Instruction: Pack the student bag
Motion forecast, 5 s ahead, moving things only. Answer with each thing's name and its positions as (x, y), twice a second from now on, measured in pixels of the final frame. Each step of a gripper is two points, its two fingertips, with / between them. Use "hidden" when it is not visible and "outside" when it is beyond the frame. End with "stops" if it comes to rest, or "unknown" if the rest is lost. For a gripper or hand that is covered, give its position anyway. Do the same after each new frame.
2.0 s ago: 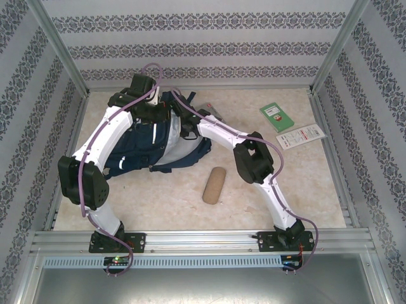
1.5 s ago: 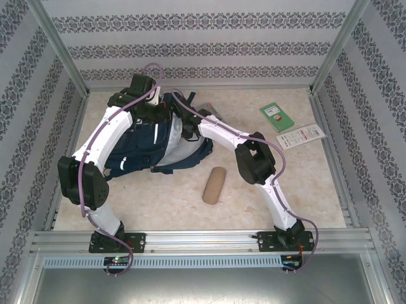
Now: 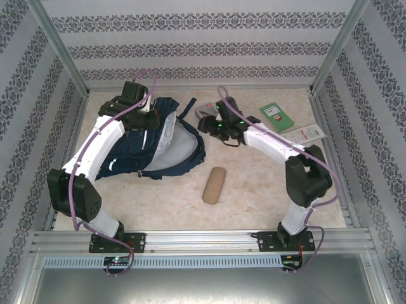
green book: (277, 117) hidden (277, 118) (264, 129) (261, 141) (259, 154) (258, 166) (257, 167) (256, 165) (253, 162) (252, 158)
robot's left gripper: (155, 123)/(155, 123) (158, 126)/(158, 126) (158, 126)/(158, 126) (158, 126)/(158, 126) (158, 127)/(162, 126) (178, 129)/(187, 128) (212, 141)/(221, 141) (226, 151)/(234, 152) (237, 160)/(242, 161) (241, 163)/(244, 163) (236, 159)/(239, 159)
robot's right gripper: (201, 127)/(211, 132) (260, 117)/(269, 123) (272, 110)/(279, 117) (255, 121)/(263, 127) (242, 155)/(251, 161) (264, 166)/(277, 176) (266, 171)/(279, 181) (262, 161)/(275, 170) (261, 169)/(275, 179) (260, 169)/(272, 178) (257, 159)/(266, 167)

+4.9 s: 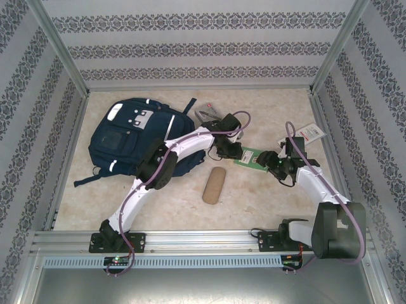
green book: (251, 159) (258, 156) (260, 152) (247, 150) (236, 150) (222, 143) (190, 128) (177, 125) hidden hidden hidden
robot's left gripper: (237, 159)/(240, 159) (240, 164)/(243, 164) (230, 148)/(237, 149) (183, 131)/(191, 133) (173, 140)/(179, 143) (171, 129)/(171, 129) (160, 117)/(160, 117) stops
robot's right gripper: (258, 161)/(267, 168) (255, 157)/(260, 162) (260, 155)/(262, 157) (247, 152)/(249, 154) (237, 154)/(239, 155) (226, 147)/(228, 149) (187, 129)/(188, 131) (160, 124)/(162, 126) (157, 126)/(165, 133) (167, 130)/(170, 133) (167, 132)/(172, 135)

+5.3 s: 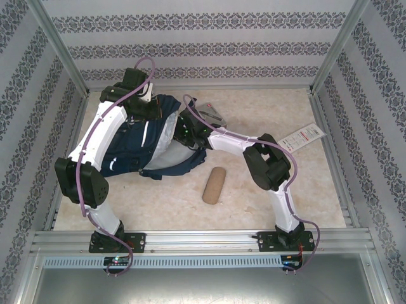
gray pen box: (211, 118) (211, 118) (211, 118) (211, 118) (211, 118) (211, 118) (211, 118) (211, 119) (209, 119) (197, 123) (186, 133)
robot's right gripper: (171, 134)/(177, 137) (161, 130)/(166, 133) (170, 131)/(181, 136) (197, 127)/(217, 125) (210, 130)/(229, 124) (208, 129)/(226, 122) (209, 129)/(226, 122) (209, 131)/(224, 125) (211, 136)/(225, 131) (197, 135)/(214, 133) (176, 144)/(192, 150)

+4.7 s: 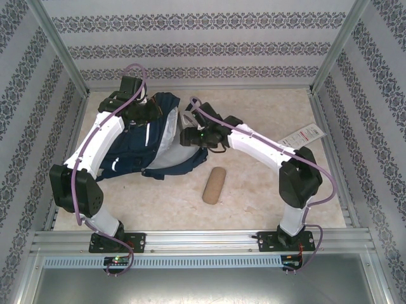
navy blue backpack: (150, 137) (150, 137) (150, 137) (150, 138) (150, 138) (151, 139) (152, 141) (153, 142) (156, 145) stops
gray pen box: (190, 126) (184, 137) (183, 137) (183, 137) (183, 136) (183, 138) (183, 139) (183, 141) (186, 141) (183, 143) (184, 146)
robot's left gripper: (158, 114)/(159, 114) (159, 114)/(159, 114) (159, 114)/(159, 114) (159, 114)/(160, 114) (160, 116)/(160, 116) (160, 118)/(160, 118) (160, 118)/(160, 118) (155, 122)/(155, 122) (151, 121)/(152, 121) (155, 121)/(156, 121) (158, 119)/(158, 119)
robot's right gripper: (185, 140)/(203, 142) (171, 140)/(189, 149) (169, 138)/(188, 147) (186, 139)/(207, 144) (207, 154)/(224, 157) (198, 131)/(210, 133) (198, 141)/(206, 141) (207, 139)/(207, 139) (213, 126)/(213, 126) (200, 130)/(201, 130) (208, 135)/(225, 138)

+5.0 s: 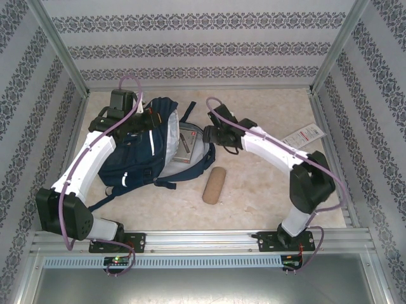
navy blue backpack: (154, 146) (155, 146) (155, 146) (155, 146) (154, 147) (151, 149) (147, 152) stops
brown glasses case: (214, 186) (214, 186) (216, 185) (217, 179) (211, 165) (196, 164) (181, 162) hidden hidden hidden (160, 175)
robot's left gripper: (158, 119)/(159, 119) (160, 119)/(160, 119) (160, 120)/(160, 120) (160, 120)/(160, 120) (160, 122)/(160, 122) (160, 127)/(160, 127) (159, 132)/(159, 132) (157, 131)/(157, 131) (155, 128)/(155, 128) stops
robot's right gripper: (208, 136)/(225, 139) (210, 180)/(232, 184) (209, 187)/(225, 190) (213, 181)/(227, 181) (203, 162)/(212, 152) (193, 166)/(195, 153) (178, 170)/(177, 157) (179, 172)/(178, 159) (168, 180)/(167, 158) (180, 174)/(186, 159) (177, 174)/(182, 166)

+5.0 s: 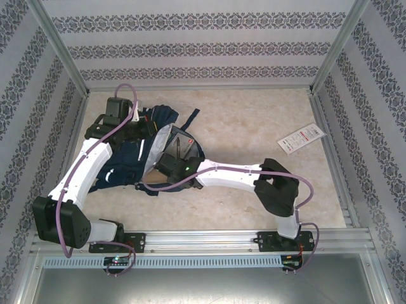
flat white printed packet: (301, 138) (301, 138) (301, 138) (299, 139) (297, 139) (277, 147) (248, 163) (248, 161) (248, 161) (249, 162) (247, 158)
robot's left gripper: (155, 129)/(155, 128) (154, 128)/(154, 128) (156, 129)/(157, 129) (156, 130)/(157, 129) (151, 129)/(158, 127) (153, 124)/(160, 122) (181, 134)/(187, 132) (225, 143)/(226, 143) (239, 157)/(239, 157) (238, 160)/(239, 160) (235, 159)/(236, 159)
robot's right gripper: (177, 174)/(182, 166) (179, 173)/(186, 163) (233, 143)/(248, 141) (288, 138)/(293, 141) (283, 140)/(285, 142) (256, 152)/(259, 153) (229, 166)/(237, 167) (253, 167)/(260, 172) (254, 163)/(259, 168) (252, 163)/(257, 169) (249, 157)/(249, 157)

